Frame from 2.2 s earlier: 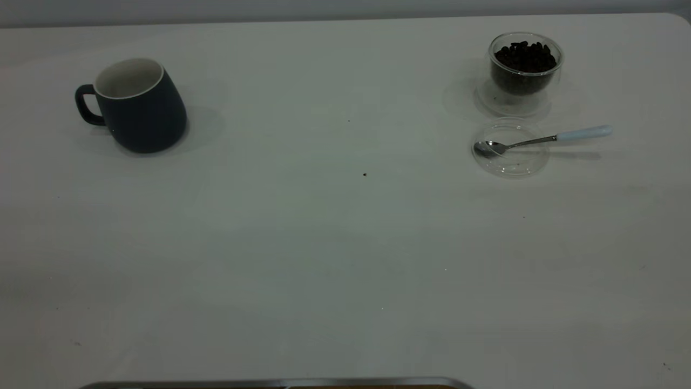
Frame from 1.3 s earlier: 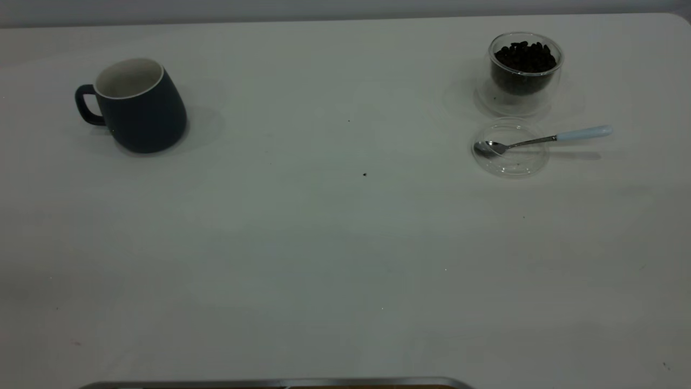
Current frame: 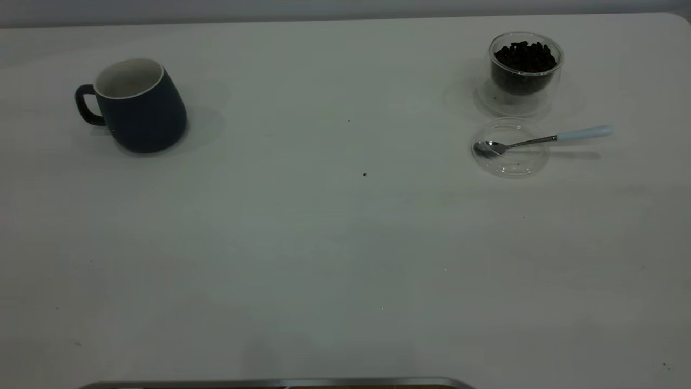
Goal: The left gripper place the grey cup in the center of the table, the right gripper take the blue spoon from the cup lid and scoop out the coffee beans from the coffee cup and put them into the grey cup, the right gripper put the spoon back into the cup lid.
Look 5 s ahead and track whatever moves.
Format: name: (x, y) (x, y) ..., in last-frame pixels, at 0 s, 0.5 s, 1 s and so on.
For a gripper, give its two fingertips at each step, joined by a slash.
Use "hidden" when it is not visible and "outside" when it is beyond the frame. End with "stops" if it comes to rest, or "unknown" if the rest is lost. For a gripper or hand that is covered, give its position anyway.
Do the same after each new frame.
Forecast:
dark grey mug: (137, 105) (137, 105) (137, 105) (137, 105) (137, 105) (137, 105) (151, 105) (219, 105) (283, 109) (300, 112) (300, 113)
robot's left gripper: outside outside outside outside/(5, 45) (41, 51)/(56, 83) (68, 66)/(70, 99) (102, 90)/(99, 122) (184, 85)/(179, 118) (262, 102)/(260, 135) (253, 73)/(253, 107) outside

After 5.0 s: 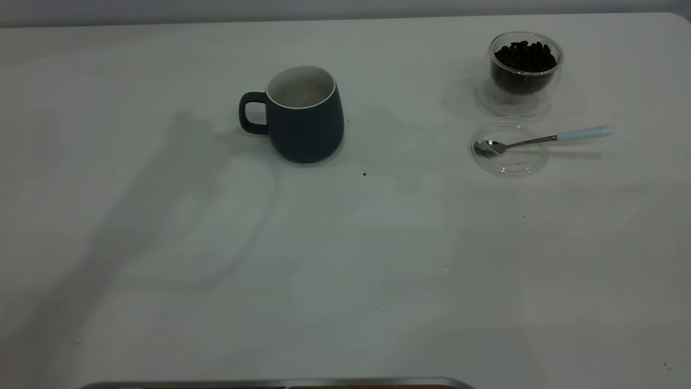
robot's right gripper: outside outside outside outside outside outside outside outside outside (663, 70)/outside (622, 95)/(643, 117)

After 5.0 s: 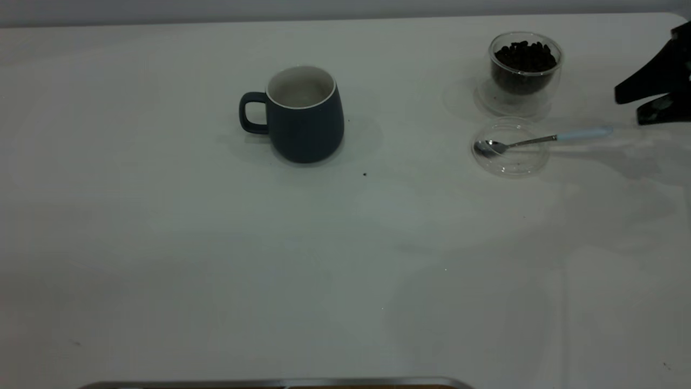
blue-handled spoon: (542, 140) (542, 140) (541, 140) (536, 138) (538, 120) (556, 81) (574, 42) (576, 42) (572, 55) (580, 54) (586, 48)
robot's right gripper: (619, 98)/(639, 120) (597, 115)/(611, 138) (565, 120)/(576, 144) (557, 125)/(566, 144) (567, 121)/(569, 125) (612, 32)/(613, 37) (605, 10)/(607, 15) (596, 45)/(598, 49) (589, 53)/(591, 58) (606, 49)/(607, 55) (612, 42)/(613, 48)

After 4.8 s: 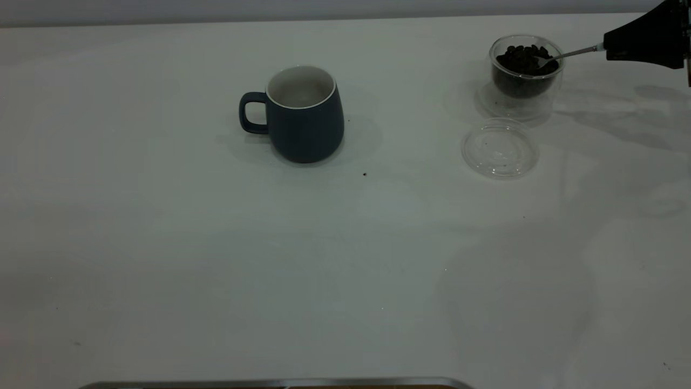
blue-handled spoon: (587, 51) (585, 43) (582, 36) (529, 28) (476, 21) (422, 17) (377, 29) (360, 36) (398, 32) (510, 42) (579, 95)
robot's right gripper: (612, 43)/(613, 49) (609, 31)/(610, 37) (608, 27)/(609, 33) outside/(600, 2) outside/(528, 2) (451, 1)/(453, 8) (401, 18)/(404, 24) (386, 32)/(389, 35) outside outside (606, 87)/(611, 90)

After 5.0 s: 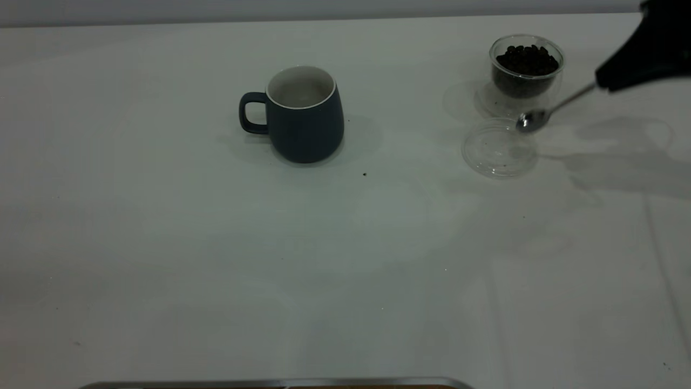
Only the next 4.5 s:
blue-handled spoon: (579, 95) (548, 118) (534, 132) (532, 140) (531, 146) stops
robot's right gripper: (606, 87)/(611, 90) (569, 117)/(572, 120) (558, 127)/(561, 131) (559, 133)/(568, 141) (556, 143)/(566, 152) (562, 108)/(589, 120) (623, 8)/(670, 9) outside outside outside

